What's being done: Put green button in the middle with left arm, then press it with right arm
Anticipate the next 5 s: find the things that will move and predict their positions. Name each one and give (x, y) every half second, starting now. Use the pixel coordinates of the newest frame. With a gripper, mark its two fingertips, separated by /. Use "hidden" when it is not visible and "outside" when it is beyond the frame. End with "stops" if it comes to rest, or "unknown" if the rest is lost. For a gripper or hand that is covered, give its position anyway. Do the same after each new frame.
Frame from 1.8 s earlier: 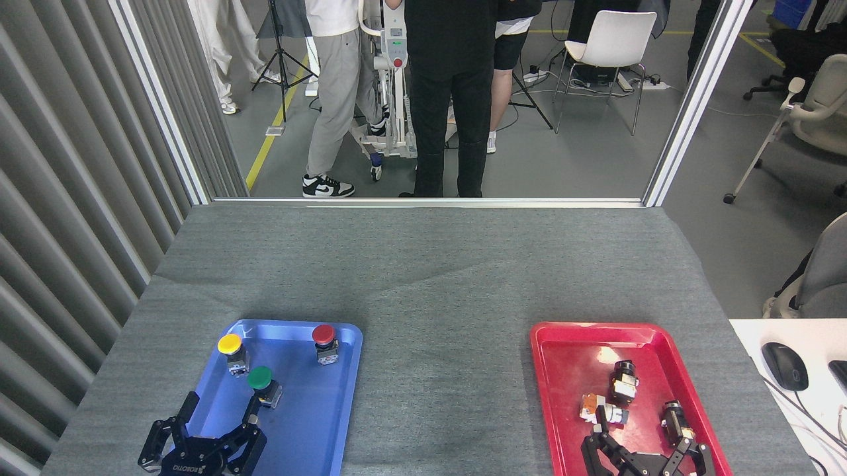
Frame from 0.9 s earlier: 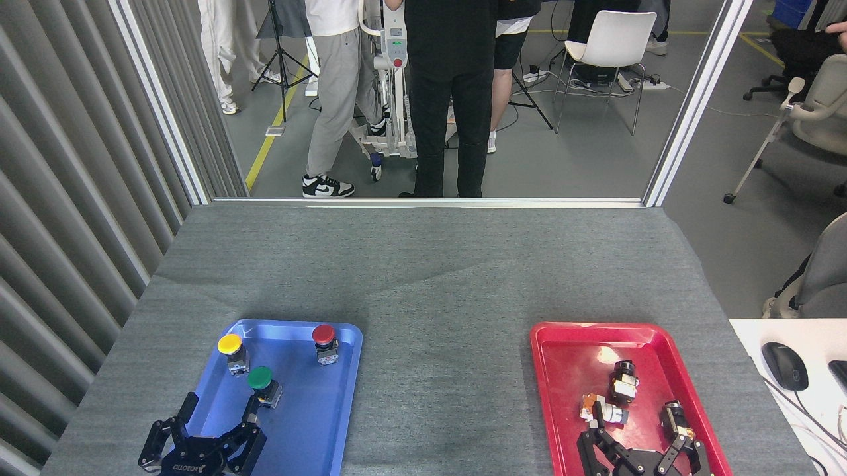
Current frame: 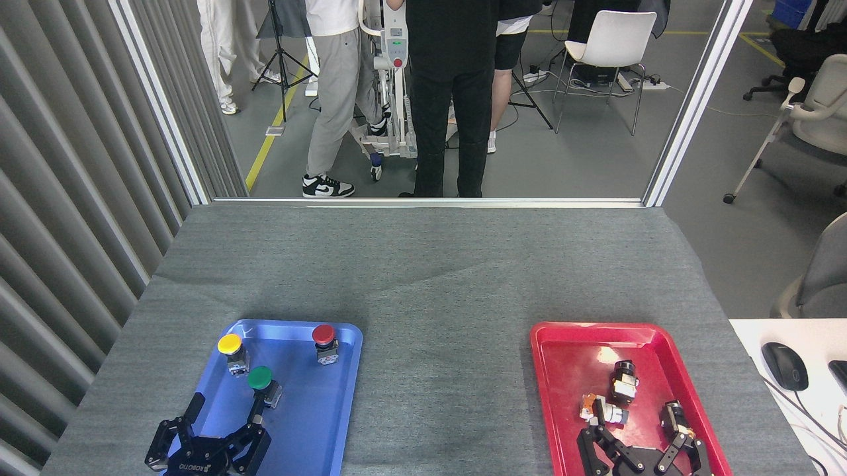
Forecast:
green push button: (265, 386) (265, 386) (265, 386) (265, 386) (265, 386) (265, 386) (264, 386) (279, 373) (333, 361) (428, 369) (449, 384)
robot's left gripper: (201, 389)/(257, 393) (217, 392)/(270, 397) (218, 394)/(270, 398) (227, 391)/(276, 397) (243, 383)/(290, 390) (251, 375)/(287, 380) (267, 374)/(274, 376) (274, 362)/(274, 362) (343, 344)/(343, 344) (439, 358)/(439, 358) (456, 372)/(456, 373)

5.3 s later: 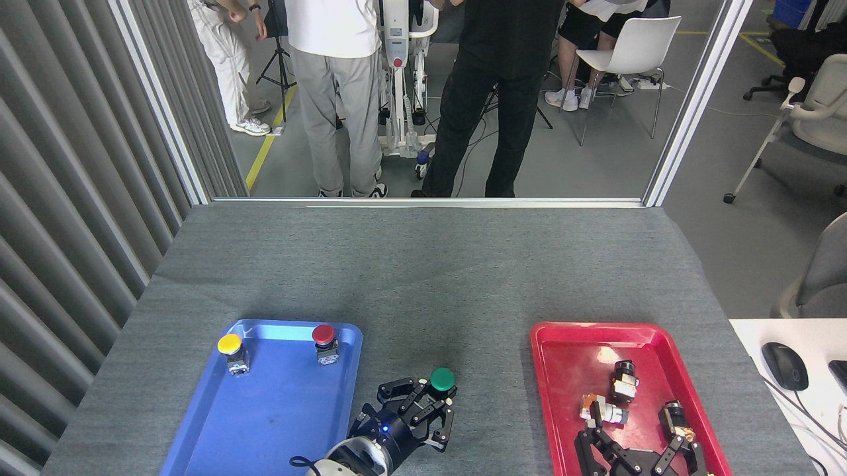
robot's left gripper: (448, 376)/(448, 376) (422, 370)/(449, 389) (417, 363)/(459, 392) (312, 327)/(367, 343) (241, 381)/(296, 387) (227, 390)/(283, 395) (227, 388)/(283, 393) stops
robot's right gripper: (660, 407)/(596, 402) (659, 409)/(595, 404) (659, 409)/(595, 404) (644, 408)/(582, 403) (591, 389)/(538, 388) (479, 358)/(465, 360) (421, 365)/(417, 366) (426, 370)/(422, 371) (438, 379)/(434, 380) (447, 370)/(438, 371) (543, 376)/(486, 376)

